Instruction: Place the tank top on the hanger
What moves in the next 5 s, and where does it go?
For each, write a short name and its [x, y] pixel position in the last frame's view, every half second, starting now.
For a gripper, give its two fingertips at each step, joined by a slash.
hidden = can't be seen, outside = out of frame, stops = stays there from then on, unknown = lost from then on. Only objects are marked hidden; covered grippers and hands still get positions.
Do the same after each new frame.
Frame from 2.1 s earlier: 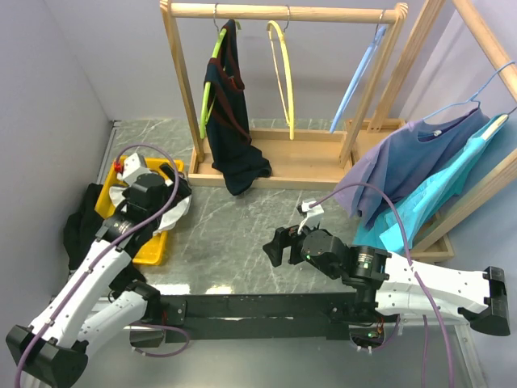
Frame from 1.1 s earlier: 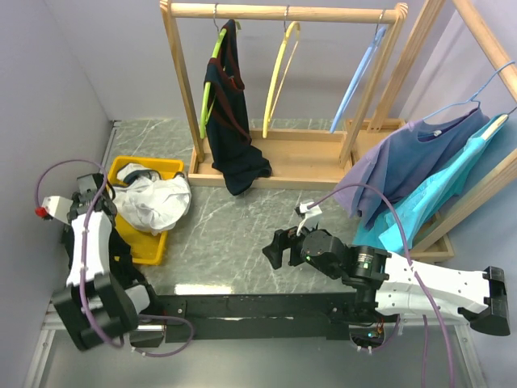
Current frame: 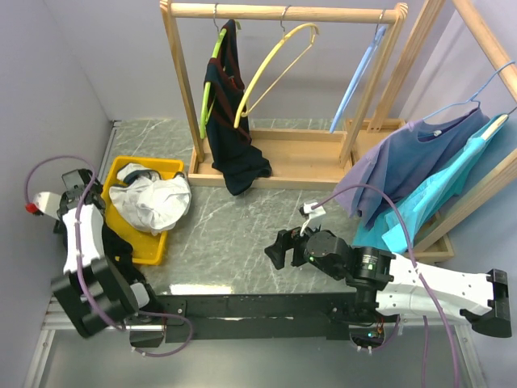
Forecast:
black tank top: [94, 239] [94, 239] [96, 239] [98, 231] [108, 206] [141, 178] [190, 202] [224, 228] [234, 231] [237, 230] [241, 231]
yellow hanger: [275, 68] [277, 70] [277, 70] [279, 71] [279, 71] [281, 71] [281, 71] [286, 67] [292, 66] [293, 70] [279, 71]
robot's left gripper: [85, 236]/[90, 216] [88, 245]/[92, 230] [90, 231]/[90, 231] [74, 196]/[74, 196] [73, 137]/[73, 137] [115, 108]/[115, 108] [199, 140]/[199, 140] [272, 197]/[272, 197] [240, 197]/[262, 198] [211, 203]/[233, 202] [213, 225]/[228, 225]
robot's right gripper: [266, 249]/[289, 240] [267, 249]/[290, 239] [267, 248]/[290, 239] [267, 248]/[290, 239] [272, 237]/[296, 228] [285, 206]/[312, 200] [289, 203]/[318, 198] [278, 235]/[304, 230] [229, 277]/[253, 266] [226, 276]/[228, 275] [291, 247]/[291, 247]

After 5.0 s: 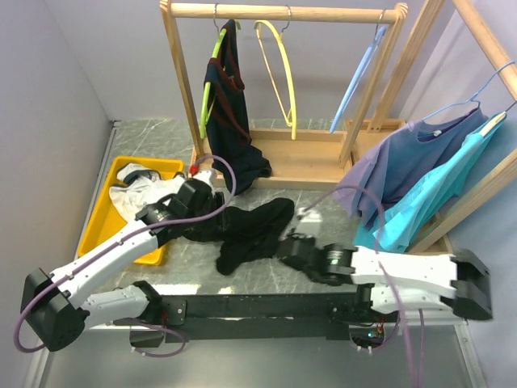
black tank top: [241, 230] [239, 232] [239, 232] [239, 232] [239, 230] [246, 213] [256, 148] [262, 221] [255, 244] stops
yellow hanger: [279, 71] [290, 71] [288, 71] [282, 71] [292, 70] [284, 70] [283, 70] [291, 70] [287, 71] [281, 71] [277, 71]
robot's left gripper: [213, 222]/[228, 222] [225, 259]/[239, 261] [241, 265]/[252, 268] [243, 265]/[243, 266] [237, 258]/[237, 258] [234, 187]/[234, 187] [193, 65]/[193, 65] [225, 168]/[226, 168] [225, 214]/[246, 216] [255, 83]/[283, 78] [266, 88]/[293, 88]
robot's right gripper: [287, 249]/[287, 249] [296, 258]/[303, 258] [292, 258]/[302, 258] [288, 257]/[301, 257] [292, 259]/[293, 260] [296, 192]/[296, 192] [365, 81]/[365, 81] [297, 166]/[297, 166] [283, 227]/[302, 223] [277, 242]/[297, 237] [274, 249]/[294, 244]

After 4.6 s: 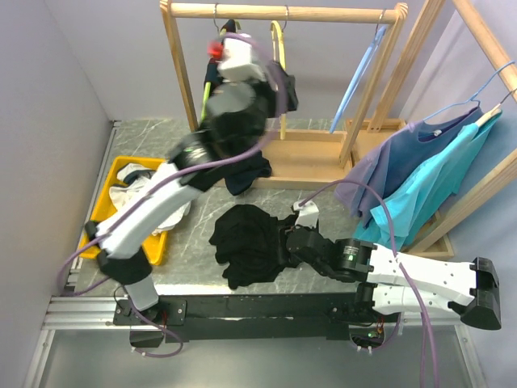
yellow hanger: [279, 71] [276, 71] [273, 68] [270, 61] [265, 71] [250, 124] [230, 186] [221, 216] [215, 229] [214, 236] [219, 239]
robot's left gripper: [262, 82]/[292, 77] [263, 85]/[288, 85] [267, 90]/[271, 91] [262, 89]/[266, 89] [258, 93]/[262, 94] [222, 153]/[226, 154] [200, 211]/[202, 213] [193, 234]/[196, 236] [179, 241]/[182, 244] [179, 253]/[181, 255] [184, 254]/[186, 256]
robot's right gripper: [276, 246]/[296, 241] [273, 249]/[292, 244] [272, 248]/[292, 243] [271, 250]/[290, 245] [270, 251]/[290, 246] [275, 246]/[293, 243] [286, 245]/[296, 244] [289, 251]/[299, 250] [295, 232]/[295, 232] [305, 213]/[305, 213] [305, 211]/[305, 211]

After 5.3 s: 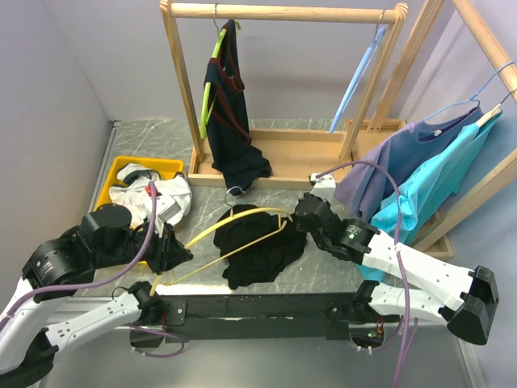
yellow hanger: [223, 239] [232, 232] [236, 233] [241, 227] [247, 230] [257, 226] [276, 216] [279, 219] [279, 222] [280, 225] [283, 229]
robot's left gripper: [191, 253]/[193, 255] [203, 244]/[205, 247] [205, 248]/[208, 250] [209, 242]/[211, 244] [212, 246]/[214, 249] [227, 242]/[229, 244] [252, 230]/[254, 232] [255, 233]/[257, 235] [257, 236]/[258, 238] [253, 228]/[265, 239] [233, 228]/[239, 229]
robot's right gripper: [302, 211]/[302, 211] [299, 213]/[299, 213] [294, 207]/[294, 207] [296, 209]/[296, 209] [295, 196]/[295, 196] [290, 197]/[290, 197] [290, 213]/[299, 212] [276, 200]/[290, 197] [279, 198]/[287, 196] [290, 198]/[291, 198] [296, 203]/[297, 203]

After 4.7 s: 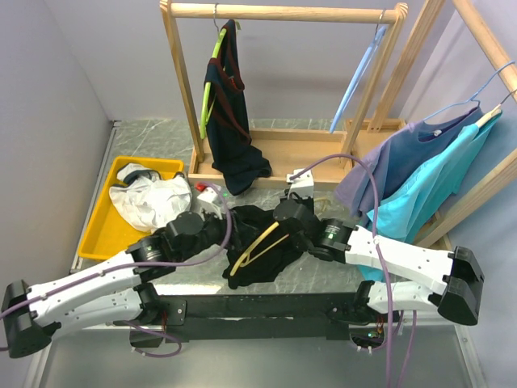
yellow hanger: [282, 228] [284, 229] [285, 230] [285, 230] [286, 231] [283, 224] [284, 217] [287, 212] [287, 204] [288, 195] [292, 190]
robot's left gripper: [242, 223]/[257, 229] [235, 244]/[243, 245] [240, 252]/[251, 254] [244, 245]/[253, 247] [246, 243]/[247, 243] [232, 235]/[232, 235] [228, 242]/[228, 242] [230, 243]/[230, 243] [241, 223]/[241, 223] [222, 215]/[223, 215] [234, 217]/[234, 217]
robot's right gripper: [293, 200]/[295, 200] [298, 204]/[299, 204] [299, 204]/[300, 204] [298, 205]/[300, 205] [299, 206]/[300, 205] [305, 199]/[306, 199] [312, 194]/[314, 194] [315, 190]/[317, 190] [303, 181]/[305, 181] [309, 174]/[310, 175] [303, 167]/[303, 167]

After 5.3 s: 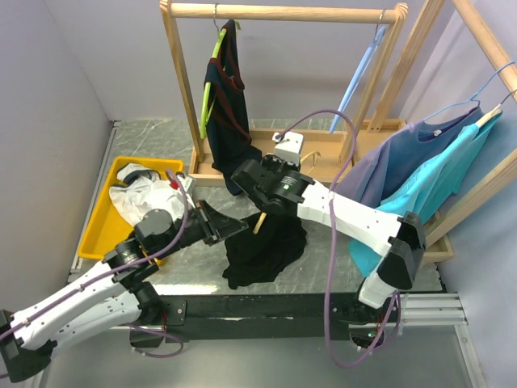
yellow hanger: [284, 186] [285, 191] [284, 194] [284, 197] [284, 195] [283, 198] [282, 198] [282, 199] [279, 199] [271, 197] [264, 198]
robot's left gripper: [246, 224]/[247, 224] [258, 243]/[258, 243] [270, 259]/[270, 259] [273, 226]/[276, 224] [274, 227]/[290, 226] [257, 231]/[270, 235] [255, 240]/[264, 244] [258, 236]/[262, 237] [252, 237]/[255, 239] [241, 228]/[244, 229] [234, 228]/[237, 229]
robot's right gripper: [294, 164]/[294, 164] [296, 166]/[296, 166] [298, 166]/[298, 166] [296, 166]/[296, 166] [299, 164]/[299, 164] [296, 168]/[296, 168] [294, 168]/[294, 168] [294, 168]/[294, 168] [293, 176]/[294, 176] [275, 183]/[294, 182] [260, 214]/[273, 207]

